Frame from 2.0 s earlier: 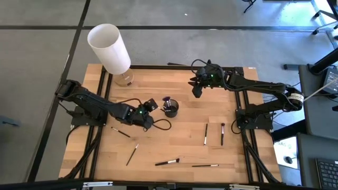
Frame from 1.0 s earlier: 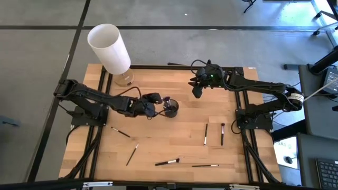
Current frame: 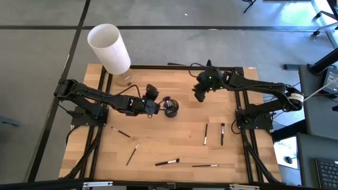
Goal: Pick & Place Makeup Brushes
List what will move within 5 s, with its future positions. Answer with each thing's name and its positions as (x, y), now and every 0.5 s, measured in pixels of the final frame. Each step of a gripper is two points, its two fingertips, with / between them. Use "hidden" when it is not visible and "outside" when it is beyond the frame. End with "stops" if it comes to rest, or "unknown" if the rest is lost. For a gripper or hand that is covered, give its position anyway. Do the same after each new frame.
round-headed makeup brush: (222, 134) (222, 134) (222, 134) (222, 134) (215, 128) (198, 114) (180, 100) (174, 102) (170, 107) stops
robot's left gripper: (158, 92)/(158, 94) (149, 104)/(149, 106) (156, 110)/(156, 112) (148, 119)/(149, 121) (145, 119)/(146, 121) (145, 116)/(147, 118) (145, 113)/(147, 115) stops
robot's right gripper: (192, 89)/(194, 86) (203, 109)/(205, 107) (221, 116)/(224, 114) (219, 124)/(223, 122) (219, 128)/(222, 126) (206, 120)/(206, 119) (181, 91)/(181, 91) (170, 98)/(171, 95) (180, 114)/(181, 106) (202, 146)/(199, 142) (204, 148)/(201, 145)

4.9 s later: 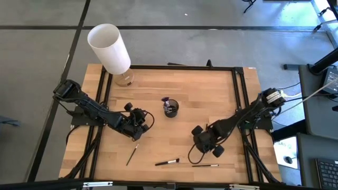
slim black and silver makeup brush: (206, 135) (206, 135) hidden hidden (164, 106) (165, 107) (167, 107) stops
robot's left gripper: (146, 111)/(147, 113) (146, 111)/(147, 113) (146, 111)/(147, 113) (146, 112)/(147, 115) (145, 114)/(147, 117) (144, 116)/(146, 118) (145, 113)/(146, 115) (119, 123)/(119, 125) (111, 123)/(111, 126) (111, 128)/(111, 130) (117, 127)/(117, 127)
robot's right gripper: (204, 148)/(201, 145) (206, 147)/(203, 144) (202, 144)/(202, 143) (172, 112)/(172, 112) (160, 100)/(160, 100) (165, 99)/(165, 99) (167, 100)/(169, 95) (172, 98)/(174, 93) (173, 103)/(174, 98) stops

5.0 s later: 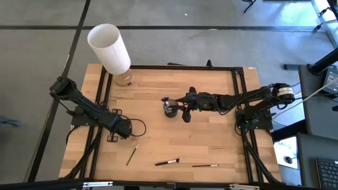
small-tipped black makeup brush: (119, 132) (148, 101) (161, 93) hidden hidden (168, 107) stops
robot's left gripper: (117, 127)/(117, 127) (140, 90)/(140, 90) (155, 83)/(155, 83) (162, 90)/(162, 90) (161, 89)/(161, 91) (153, 125)/(153, 128) (166, 139)/(166, 142) (175, 140)/(175, 144) (183, 152)/(183, 156) (179, 160)/(179, 164) (176, 157)/(176, 158)
robot's right gripper: (174, 106)/(175, 101) (188, 93)/(191, 89) (191, 93)/(195, 89) (194, 94)/(197, 90) (195, 96)/(198, 91) (196, 100)/(199, 96) (192, 109)/(195, 105) (195, 121)/(197, 117) (196, 119)/(198, 115) (197, 125)/(199, 121) (196, 128)/(198, 124)

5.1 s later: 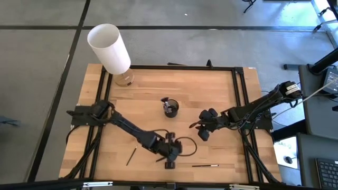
thick angled makeup brush: (167, 156) hidden hidden hidden hidden (171, 105) stops
robot's left gripper: (179, 153)/(179, 153) (177, 100)/(177, 100) (169, 84)/(170, 85) (166, 86)/(168, 87) (168, 90)/(172, 93) (173, 118)/(175, 122) (178, 125)/(178, 129) (181, 117)/(182, 121) (179, 121)/(180, 126) stops
robot's right gripper: (196, 128)/(198, 124) (195, 125)/(197, 121) (199, 119)/(201, 115) (199, 114)/(201, 110) (198, 118)/(200, 114) (205, 139)/(206, 136) (215, 160)/(215, 158) (221, 170)/(221, 164) (220, 168)/(220, 165) (219, 169)/(219, 165) (217, 166)/(217, 165)

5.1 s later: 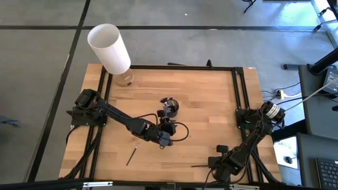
long thin makeup brush: (204, 166) (199, 151) (191, 134) (183, 116) (176, 103) stops
fine-tipped makeup brush: (133, 154) (133, 154) (133, 154) (133, 154) (133, 154) (133, 154) (133, 154) (133, 154) (133, 154) (131, 153) (135, 141)
robot's left gripper: (176, 121)/(177, 125) (171, 115)/(172, 118) (152, 107)/(153, 109) (145, 106)/(146, 108) (144, 107)/(146, 109) (144, 107)/(146, 109) (138, 118)/(139, 121) (140, 139)/(141, 141) (136, 141)/(139, 145) (137, 143)/(139, 145) (139, 141)/(139, 141)
robot's right gripper: (216, 166)/(216, 165) (213, 150)/(213, 150) (196, 111)/(196, 111) (193, 88)/(193, 88) (188, 90)/(188, 90) (185, 93)/(184, 93) (184, 92)/(184, 88) (185, 101)/(187, 96) (185, 98)/(187, 94) stops

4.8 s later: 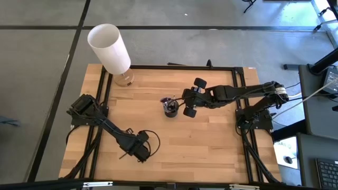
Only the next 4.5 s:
fine-tipped makeup brush: (129, 151) (144, 125) (156, 105) hidden hidden hidden (170, 105) stops
robot's left gripper: (138, 143)/(139, 144) (152, 120)/(152, 120) (164, 97)/(164, 97) (182, 98)/(182, 98) (175, 93)/(175, 93) (169, 93)/(171, 95) (166, 98)/(167, 100) (152, 94)/(152, 95) (140, 98)/(140, 98) (138, 102)/(138, 102)
robot's right gripper: (185, 97)/(187, 92) (187, 96)/(189, 91) (194, 100)/(196, 96) (195, 116)/(197, 112) (196, 120)/(197, 116) (195, 120)/(197, 116) (189, 121)/(189, 116) (200, 116)/(200, 115) (210, 113)/(210, 113) (213, 115)/(213, 115)

